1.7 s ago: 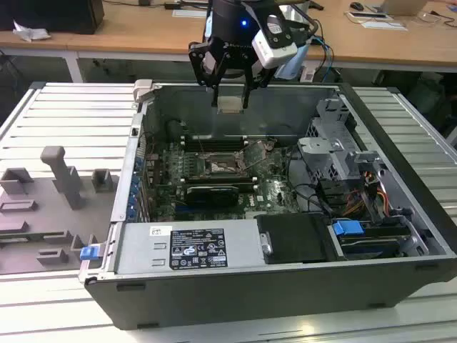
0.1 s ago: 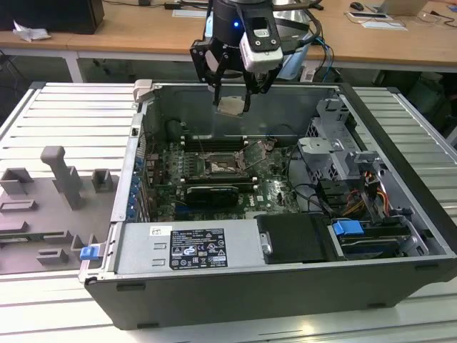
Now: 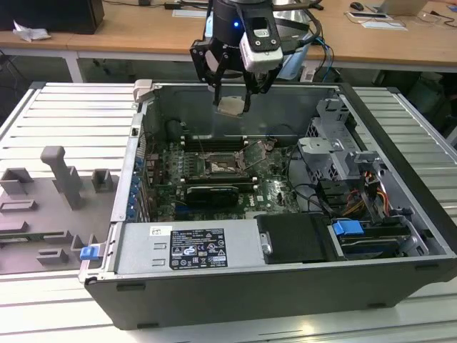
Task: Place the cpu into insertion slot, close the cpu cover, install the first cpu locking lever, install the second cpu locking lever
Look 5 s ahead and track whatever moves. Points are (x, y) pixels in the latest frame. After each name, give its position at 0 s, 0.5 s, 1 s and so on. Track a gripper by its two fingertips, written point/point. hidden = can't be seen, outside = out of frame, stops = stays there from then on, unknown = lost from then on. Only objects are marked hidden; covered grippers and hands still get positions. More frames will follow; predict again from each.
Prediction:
gripper: (245, 111)/(220, 106) (245, 112)/(221, 106) (246, 113)/(222, 105) (246, 114)/(224, 105) (246, 115)/(224, 105) (246, 115)/(225, 105) (246, 116)/(227, 105) (246, 117)/(228, 105) (246, 118)/(229, 105) stops

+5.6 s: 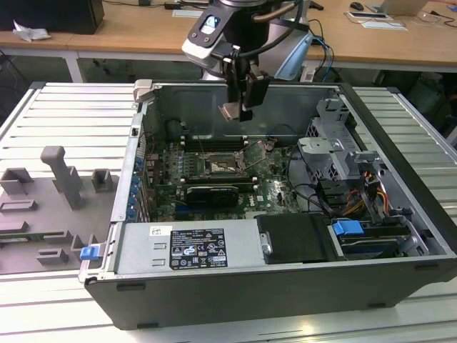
silver square CPU: (236, 110) (236, 111) (237, 113) (237, 114) (236, 117) (236, 119) (236, 121) (236, 123) (236, 126) (235, 128) (235, 130)
gripper: (244, 121)/(235, 106) (243, 122)/(236, 107) (243, 123)/(237, 108) (242, 126)/(238, 110) (242, 129)/(237, 113) (242, 130)/(237, 114) (241, 132)/(237, 116) (241, 134)/(237, 119) (241, 136)/(236, 121) stops

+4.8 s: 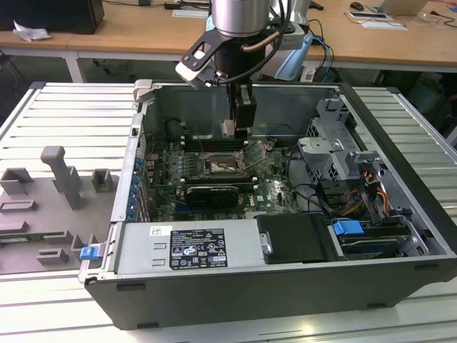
silver square CPU: (235, 129) (234, 131) (233, 134) (232, 137) (230, 140) (230, 142) (229, 144) stops
gripper: (240, 139)/(236, 123) (239, 142)/(235, 126) (237, 146)/(234, 130) (237, 148)/(233, 132) (235, 150)/(231, 134) (235, 152)/(231, 136) (234, 154)/(231, 138) (234, 156)/(231, 140) stops

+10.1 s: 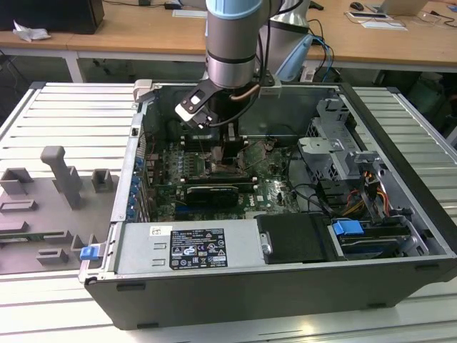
silver square CPU: (224, 154) (223, 156) (223, 158) (223, 160) (223, 161) stops

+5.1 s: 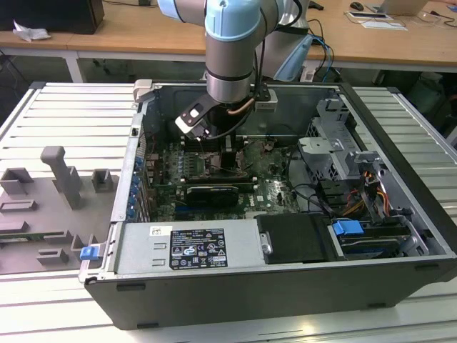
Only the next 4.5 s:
gripper: (226, 173)/(224, 156) (226, 173)/(224, 156) (226, 172)/(224, 155) (226, 172)/(224, 155) (226, 173)/(224, 156) (226, 172)/(224, 158) (226, 172)/(224, 158) (226, 173)/(224, 156) (226, 170)/(224, 153) (225, 164)/(225, 158)

